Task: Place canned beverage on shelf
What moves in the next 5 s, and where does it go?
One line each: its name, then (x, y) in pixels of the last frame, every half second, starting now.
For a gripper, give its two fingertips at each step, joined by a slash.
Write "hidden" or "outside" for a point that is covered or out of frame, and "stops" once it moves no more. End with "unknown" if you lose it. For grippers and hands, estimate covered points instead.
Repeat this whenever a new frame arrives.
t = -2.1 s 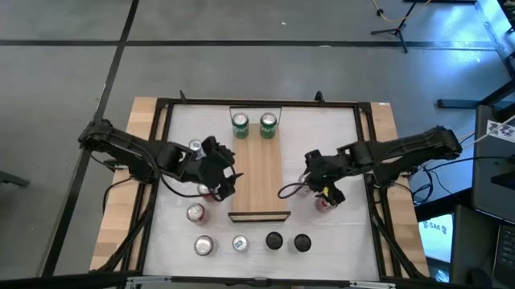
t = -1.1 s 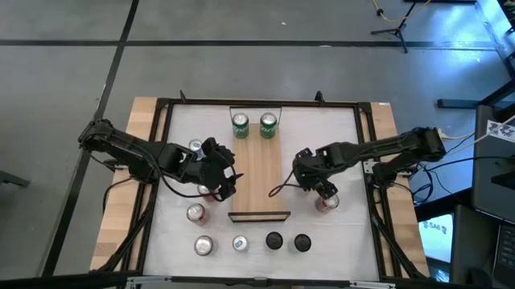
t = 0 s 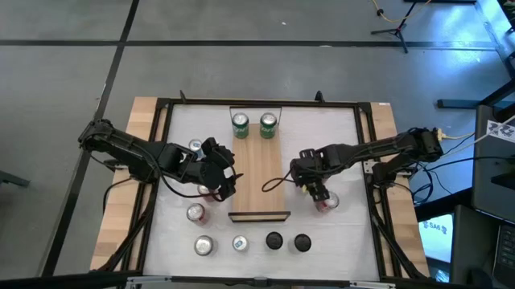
robot's right gripper: (308, 188)/(304, 171) (301, 184)/(304, 169) (299, 186)/(307, 173) (306, 190)/(314, 177) (305, 189)/(313, 176) (306, 190)/(314, 177) (309, 187)/(316, 174) (316, 188)/(323, 175) (314, 188)/(321, 174) stops

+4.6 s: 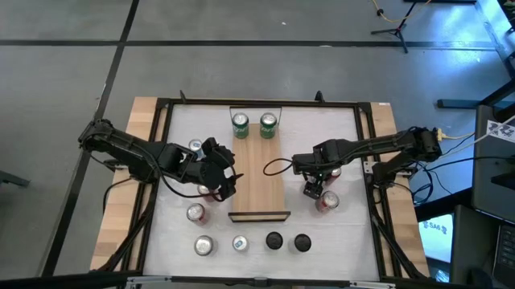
robot's right gripper: (312, 189)/(319, 175) (311, 189)/(318, 175) (311, 190)/(318, 175) (312, 190)/(318, 175) (312, 191)/(317, 173) (316, 192)/(314, 172) (315, 192)/(308, 173) stops

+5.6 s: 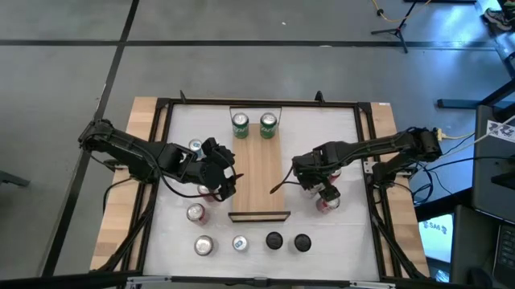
silver beverage can: (312, 189) (311, 189) (309, 188) (303, 184) (297, 167) (291, 152) (280, 146) (276, 145) (275, 144) stops
robot's right gripper: (320, 193)/(311, 176) (318, 193)/(309, 177) (316, 192)/(310, 178) (311, 190)/(304, 175) (305, 172)/(301, 156) (298, 156)/(296, 141) (284, 154)/(280, 139) (282, 148)/(279, 134) (279, 149)/(275, 135) stops

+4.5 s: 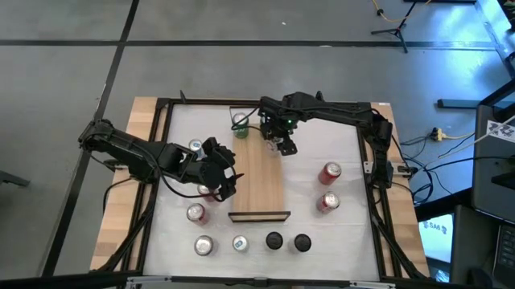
robot's left gripper: (236, 155)/(243, 173) (236, 155)/(243, 173) (236, 155)/(243, 173) (236, 155)/(243, 173) (236, 155)/(243, 173) (236, 155)/(243, 173) (237, 159)/(243, 177) (232, 190)/(236, 207) (203, 223)/(215, 231) (191, 243)/(208, 246) (196, 243)/(213, 243)
robot's right gripper: (278, 149)/(274, 135) (276, 148)/(272, 134) (275, 148)/(271, 134) (277, 146)/(272, 130) (277, 146)/(273, 130) (281, 148)/(277, 131) (291, 144)/(288, 127) (299, 150)/(298, 131) (317, 167)/(316, 147) (315, 173)/(314, 153) (315, 173)/(314, 152)

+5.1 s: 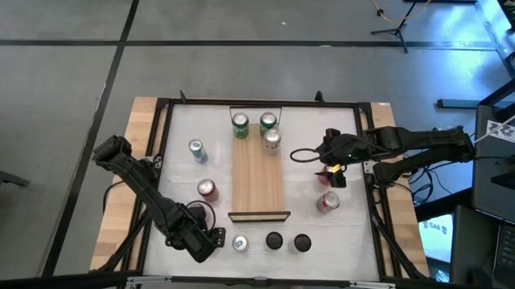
robot's left gripper: (197, 244)/(214, 244) (198, 243)/(215, 243) (198, 243)/(215, 244) (200, 243)/(216, 244) (202, 236)/(217, 241) (206, 227)/(216, 240) (216, 219)/(215, 236) (221, 219)/(214, 235) (224, 221)/(218, 237) stops

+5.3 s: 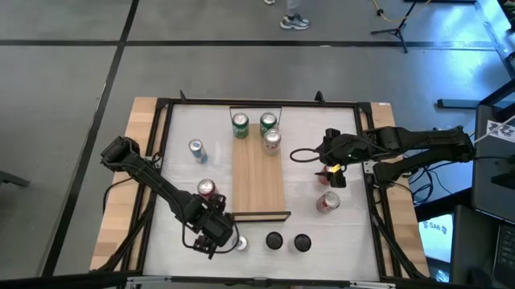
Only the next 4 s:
silver beverage can: (205, 246) (205, 246) (205, 246) (205, 246) (207, 243) (208, 225) (219, 188) (237, 148) (243, 142)
robot's left gripper: (222, 215)/(216, 237) (220, 216)/(217, 238) (220, 216)/(217, 237) (221, 218)/(218, 237) (217, 223)/(215, 240) (213, 213)/(212, 232) (223, 177)/(223, 195) (235, 138)/(237, 154) (247, 130)/(248, 145)

